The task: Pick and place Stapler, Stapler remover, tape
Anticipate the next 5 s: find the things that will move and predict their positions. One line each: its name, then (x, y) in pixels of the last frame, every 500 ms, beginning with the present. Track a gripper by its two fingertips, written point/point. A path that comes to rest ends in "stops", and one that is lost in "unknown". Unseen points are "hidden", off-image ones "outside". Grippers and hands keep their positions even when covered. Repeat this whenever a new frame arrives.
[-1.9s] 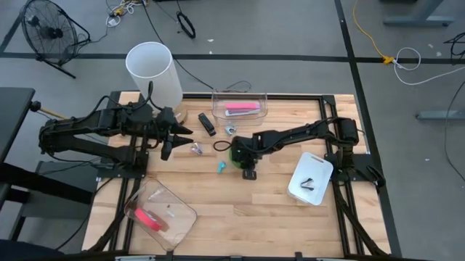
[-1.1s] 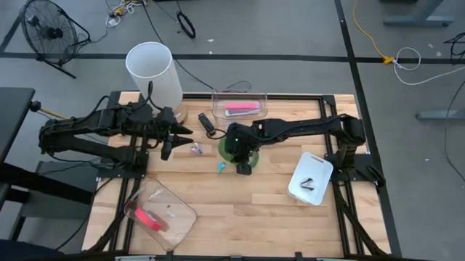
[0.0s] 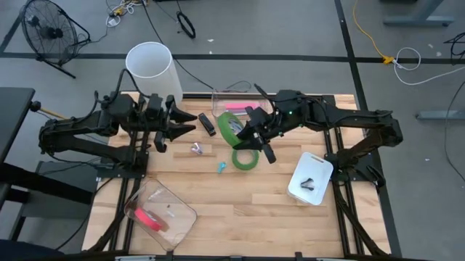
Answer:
green tape roll: (231, 130) (229, 131) (230, 131) (228, 126) (227, 117) (227, 115) stops
robot's left gripper: (197, 118)/(196, 127) (198, 116)/(195, 132) (198, 115)/(195, 131) (202, 99)/(207, 113) (218, 98)/(224, 112) (218, 96)/(223, 111) (218, 95)/(223, 111) (212, 93)/(220, 109) (211, 93)/(220, 110) (213, 97)/(221, 114) (212, 90)/(221, 108)
robot's right gripper: (233, 147)/(232, 143) (236, 150)/(233, 146) (240, 151)/(237, 147) (234, 144)/(231, 139) (230, 137)/(228, 133) (229, 135)/(227, 131) stops

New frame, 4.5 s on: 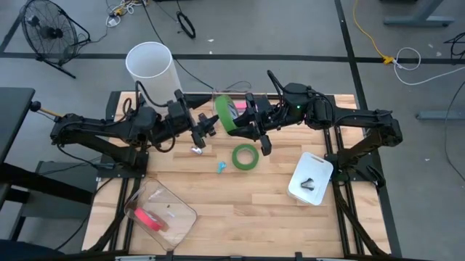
green tape roll: (227, 114) (227, 113) (228, 112) (228, 112) (227, 115) (227, 115) (227, 117) (227, 117) (230, 123) (217, 125) (203, 128)
robot's left gripper: (213, 97)/(221, 114) (212, 90)/(221, 108) (214, 88)/(222, 105) (217, 92)/(224, 109) (225, 100)/(230, 118) (227, 101)/(232, 118) (228, 105)/(230, 111) (228, 106)/(230, 111) (229, 107)/(230, 112) (222, 101)/(224, 106) (205, 109)/(206, 115)
robot's right gripper: (228, 132)/(226, 128) (228, 132)/(226, 127) (228, 131)/(226, 127) (228, 132)/(227, 128) (227, 133)/(226, 128) (228, 133)/(226, 129) (228, 134)/(227, 129) (228, 135)/(227, 129) (230, 138)/(226, 126) (235, 137)/(230, 122) (241, 130)/(237, 114)

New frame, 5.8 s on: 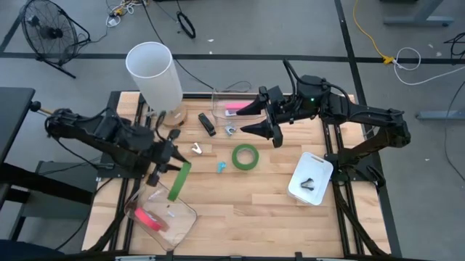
green tape roll: (179, 181) (169, 201) (166, 210) (169, 203) (161, 198) (158, 197) (158, 199) (162, 202) (164, 202) stops
red tape roll: (148, 219) (148, 219) (148, 219) (148, 219) (150, 219) (151, 218) (151, 219) (153, 220) (157, 217) (161, 214) (163, 213)
robot's left gripper: (190, 165)/(188, 170) (182, 186)/(179, 191) (178, 195)/(175, 199) (180, 188)/(178, 192) (167, 183)/(166, 188) (166, 182)/(164, 186) (162, 188)/(159, 193) (163, 186)/(159, 194) (165, 186)/(158, 198) (178, 160)/(177, 167) (199, 148)/(199, 148)
robot's right gripper: (240, 129)/(237, 114) (239, 127)/(238, 118) (240, 125)/(239, 125) (240, 126)/(240, 125) stops

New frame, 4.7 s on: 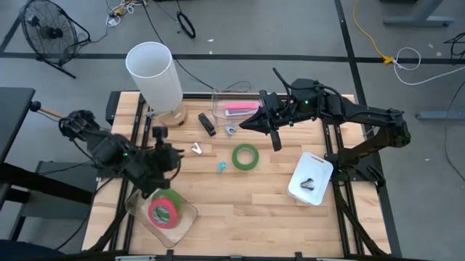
green tape roll: (245, 157) (245, 157) (245, 157) (245, 157) (245, 157) (245, 157) (245, 157) (245, 157) (247, 156) (244, 154) (232, 147)
robot's left gripper: (183, 151)/(184, 155) (208, 147)/(208, 147) (214, 148)/(214, 148) (211, 144)/(211, 145) (195, 126)/(195, 127) (189, 116)/(189, 116) stops
robot's right gripper: (240, 127)/(240, 126) (243, 132)/(243, 132) (249, 135)/(249, 135) (252, 147)/(252, 147) (252, 154)/(252, 152) (252, 167)/(250, 155) (252, 171)/(248, 159) (251, 171)/(247, 161) (250, 168)/(249, 165) (249, 169)/(248, 166) (233, 159)/(232, 156)

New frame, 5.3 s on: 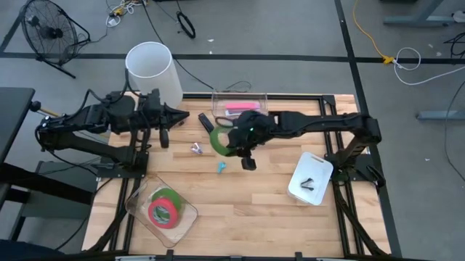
green tape roll: (224, 141) (227, 125) (229, 109) (229, 101) (225, 104) (223, 107) (222, 112) (222, 113) (223, 114) (218, 116) (200, 126)
robot's left gripper: (189, 113)/(190, 114) (190, 107)/(190, 108) (191, 96)/(192, 98) (207, 93)/(211, 104) (209, 92)/(214, 105) (218, 93)/(223, 106) (223, 94)/(227, 106) (224, 97)/(226, 102) (224, 97)/(226, 101) (223, 97)/(225, 102) (203, 104)/(204, 109)
robot's right gripper: (227, 155)/(226, 151) (224, 140)/(223, 136) (236, 114)/(234, 110) (231, 118)/(229, 113) (226, 122)/(225, 117) (226, 126)/(225, 121) (227, 129)/(225, 124) (227, 129)/(225, 125) (227, 131)/(225, 122) (230, 131)/(225, 116) (235, 130)/(231, 115)

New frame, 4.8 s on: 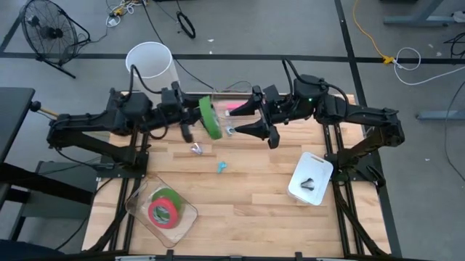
green tape roll: (211, 118) (185, 137) (166, 173) (156, 191) (162, 208) (162, 215) (169, 214) stops
robot's left gripper: (212, 99)/(213, 105) (193, 118)/(193, 124) (182, 160)/(178, 165) (170, 177)/(167, 182) (172, 194)/(170, 198) (171, 200)/(169, 205) (170, 197)/(167, 206) (167, 197)/(162, 210) (170, 177)/(166, 189) (177, 147)/(177, 157) (186, 150)/(186, 150)
robot's right gripper: (234, 130)/(230, 115) (235, 132)/(231, 117) (240, 137)/(239, 130) (241, 135)/(241, 135) stops

